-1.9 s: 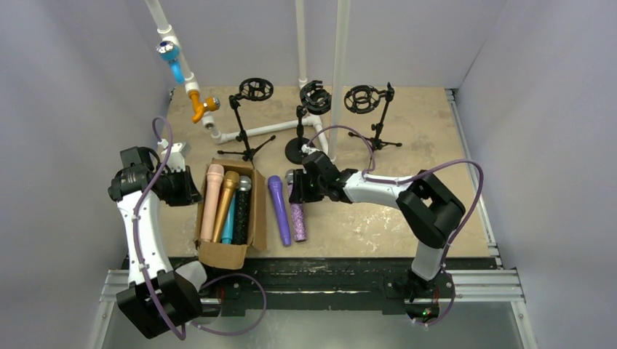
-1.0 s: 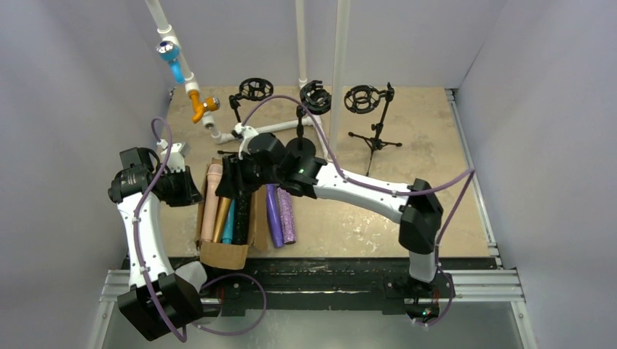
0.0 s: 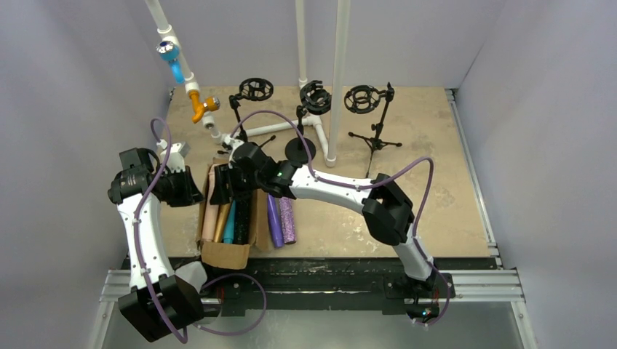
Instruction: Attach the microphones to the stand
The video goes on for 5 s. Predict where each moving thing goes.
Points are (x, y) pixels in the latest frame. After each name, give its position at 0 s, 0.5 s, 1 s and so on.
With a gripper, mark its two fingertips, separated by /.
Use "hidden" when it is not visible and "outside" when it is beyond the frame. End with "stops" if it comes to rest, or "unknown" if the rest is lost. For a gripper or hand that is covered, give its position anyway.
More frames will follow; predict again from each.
peach microphone: (211, 202) (210, 201) (210, 198) (216, 180) (259, 189) (302, 209) stops
glittery black microphone: (243, 210) (242, 208) (241, 205) (241, 209) (240, 213) (239, 212) (236, 211) (236, 210) (237, 207) (238, 203) (239, 198)
light blue microphone: (231, 211) (231, 209) (230, 207) (229, 210) (228, 214) (226, 213) (223, 212) (223, 210) (224, 207) (225, 204) (228, 199)
robot's right gripper: (212, 201)/(224, 197) (206, 196)/(217, 193) (202, 188)/(211, 190) (207, 179)/(213, 179) (247, 165)/(253, 163) (299, 202)/(307, 201) (298, 197)/(306, 197) (295, 190)/(308, 191) (225, 180)/(239, 178) (216, 193)/(231, 192) (215, 191)/(220, 190)

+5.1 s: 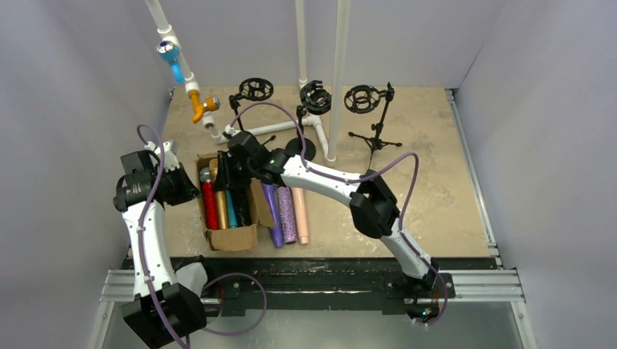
gold microphone: (220, 195) (267, 177) (314, 206) stops
glittery black microphone: (239, 196) (236, 199) (236, 199) (237, 200) (237, 201) (238, 202) (239, 203) (238, 204) (231, 199) (227, 190) (281, 178)
robot's right gripper: (214, 188)/(222, 186) (262, 165)/(269, 163) (311, 195)/(319, 194) (306, 193)/(318, 194) (298, 174)/(311, 175) (218, 189)/(232, 184) (231, 200)/(245, 193) (230, 198)/(245, 191) (226, 192)/(233, 189) (219, 173)/(227, 171) (273, 153)/(281, 152)

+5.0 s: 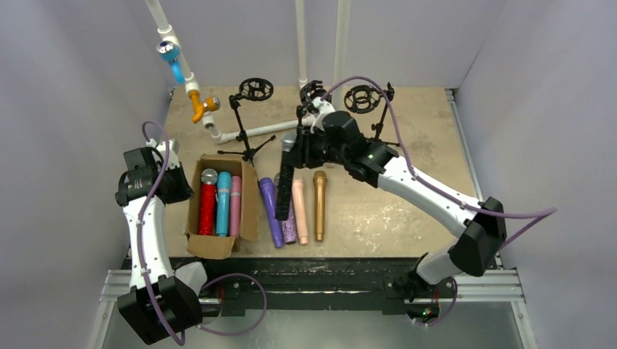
glittery black microphone: (285, 177) (303, 188) (320, 198) (326, 203) stops
glittery red microphone: (207, 201) (208, 202) (208, 202) (208, 202) (209, 202) (210, 201) (211, 201) (212, 201) (212, 199) (214, 191) (249, 180)
light blue microphone: (224, 203) (224, 203) (224, 203) (225, 203) (226, 203) (227, 203) (228, 203) (234, 204) stops
robot's right gripper: (285, 158)/(293, 156) (336, 184)/(344, 184) (330, 191)/(338, 191) (320, 187)/(335, 188) (311, 177)/(325, 178) (203, 182)/(219, 176) (207, 197)/(222, 192) (207, 202)/(222, 198) (207, 200)/(215, 198) (205, 182)/(214, 180) (243, 171)/(252, 169)

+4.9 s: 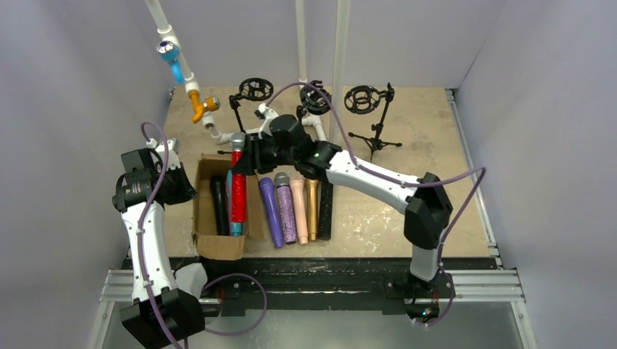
glittery red microphone: (238, 178) (328, 192) (342, 199) stops
light blue microphone: (234, 202) (234, 202) (234, 202) (234, 202) (234, 202) (234, 203) (234, 201) (232, 197) (273, 197) (317, 197) (355, 198)
robot's right gripper: (233, 168)/(242, 167) (325, 182)/(334, 181) (341, 193)/(351, 193) (334, 191)/(347, 191) (293, 172)/(307, 170) (222, 199)/(236, 192) (225, 204)/(240, 196) (226, 202)/(235, 198) (235, 166)/(243, 163) (330, 180)/(339, 180) (349, 195)/(358, 195)

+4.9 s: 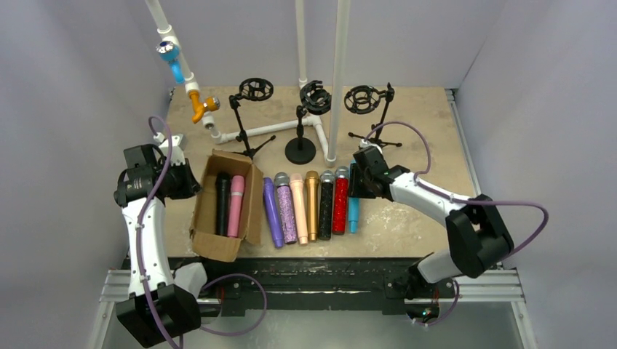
black microphone with orange end: (223, 205) (222, 205) (221, 205) (219, 205) (219, 203) (223, 201) (226, 198) (238, 173) (344, 191) (371, 203) (365, 205)
robot's right gripper: (349, 193)/(358, 194) (346, 195)/(361, 196) (323, 157)/(338, 158) (209, 182)/(224, 176) (213, 201)/(227, 196) (214, 201)/(228, 197) (216, 198)/(226, 195) (225, 159)/(233, 156) (339, 177)/(349, 177) (369, 189)/(380, 190) (361, 193)/(370, 194)

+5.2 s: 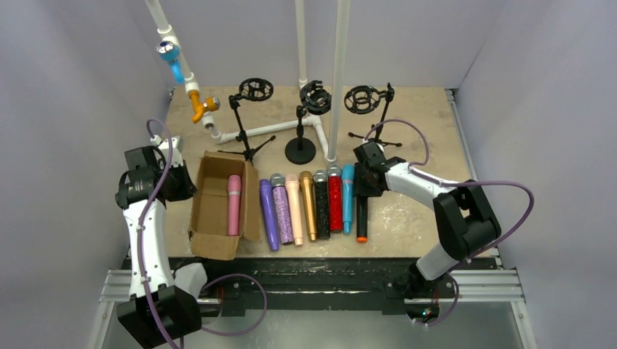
cardboard box: (224, 205) (224, 205) (221, 205) (220, 204) (223, 203) (226, 201) (226, 193) (227, 186) (229, 196) (211, 201) (189, 201)
pink microphone: (233, 204) (233, 204) (229, 204) (225, 203) (226, 201) (223, 198) (217, 189) (214, 179) (205, 180) (207, 177) (216, 179)
robot's left gripper: (197, 190)/(197, 190) (196, 190)/(196, 190) (193, 190)/(193, 190) (192, 188)/(192, 188) (201, 185)/(201, 185) (203, 186)/(203, 186) (187, 181)/(187, 181) (186, 185)/(186, 185) (196, 186)/(196, 186) (195, 189)/(195, 189) (146, 182)/(146, 182)
robot's right gripper: (356, 194)/(366, 195) (352, 188)/(369, 189) (255, 166)/(273, 162) (219, 207)/(235, 199) (220, 209)/(236, 202) (220, 208)/(227, 205) (210, 176)/(215, 174) (215, 179)/(219, 177) (202, 186)/(206, 184) (196, 175)/(200, 174) (238, 180)/(243, 178)

